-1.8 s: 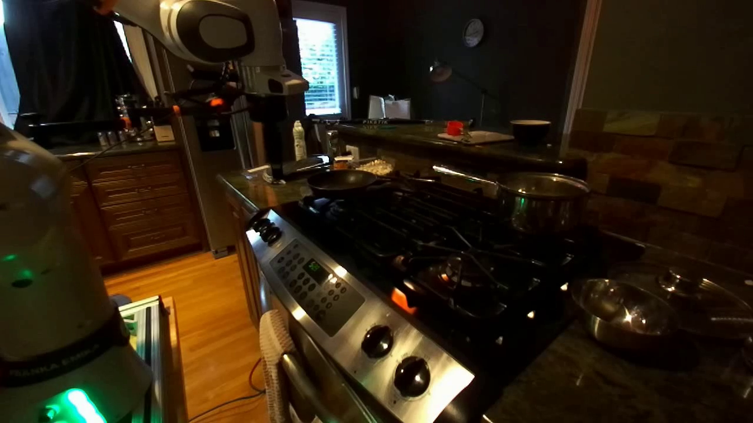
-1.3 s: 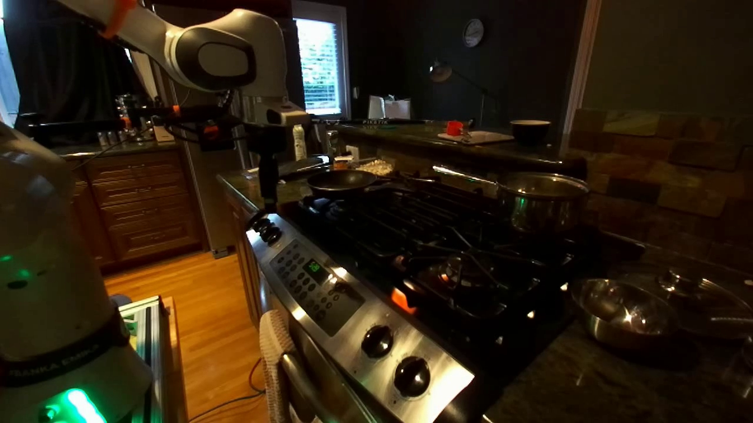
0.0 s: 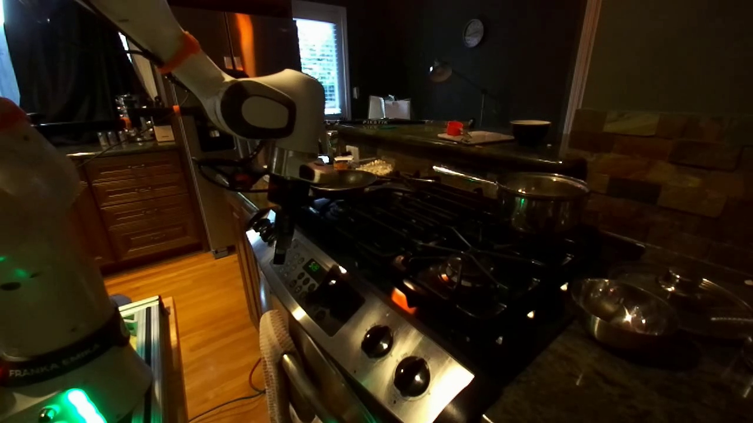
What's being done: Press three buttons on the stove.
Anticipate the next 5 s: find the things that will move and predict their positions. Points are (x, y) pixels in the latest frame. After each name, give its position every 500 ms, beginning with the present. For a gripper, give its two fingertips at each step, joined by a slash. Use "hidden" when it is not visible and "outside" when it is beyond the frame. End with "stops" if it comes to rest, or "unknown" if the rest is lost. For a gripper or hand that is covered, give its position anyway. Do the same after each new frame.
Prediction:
gripper: (279, 263)/(279, 263) (279, 266)/(279, 266) (277, 274)/(277, 274) (285, 282)/(285, 281) (287, 285)/(287, 285) (287, 285)/(287, 285) (288, 284)/(288, 284) (284, 284)/(284, 284) (269, 273)/(269, 273) (282, 274)/(282, 274) (292, 274)/(292, 273)

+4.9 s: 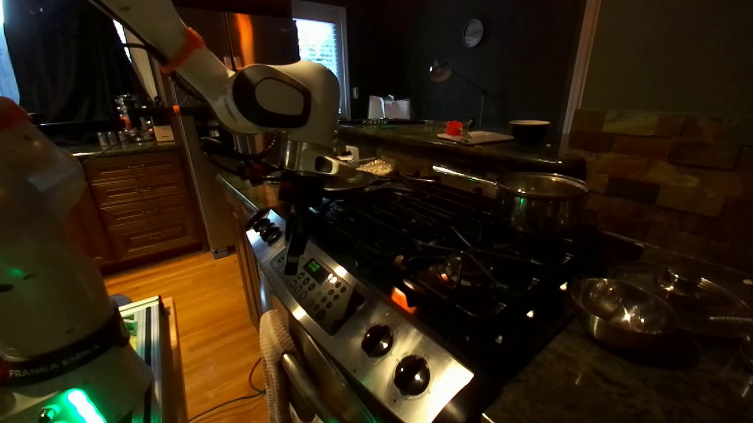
gripper: (292, 274)/(291, 274) (303, 271)/(303, 270) (330, 276)/(330, 276) (335, 287)/(335, 287) (338, 287)/(338, 287) (336, 285)/(336, 285) (336, 285)/(336, 285) (336, 285)/(335, 285) (313, 281)/(313, 280) (310, 291)/(310, 291) (310, 309)/(310, 309)

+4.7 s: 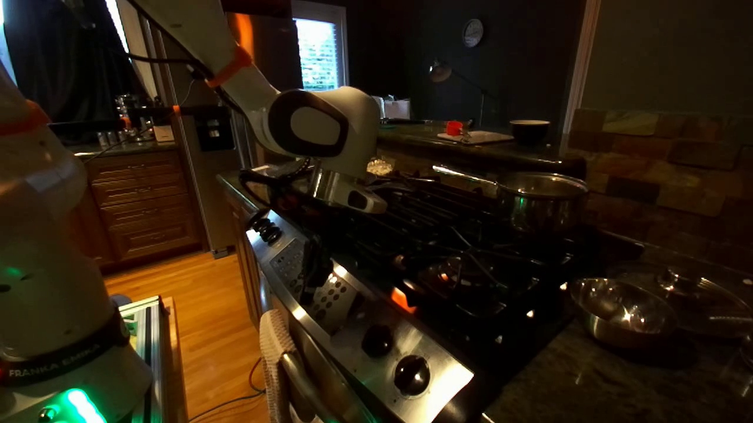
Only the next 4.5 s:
gripper: (306, 303)/(306, 302) (315, 313)/(314, 312) (314, 317)/(314, 316) (315, 317)/(314, 317) (317, 316)/(317, 316) (322, 280)/(322, 279) (328, 227)/(315, 219) (332, 198)/(309, 183) (324, 194)/(301, 178) (324, 194)/(301, 179)

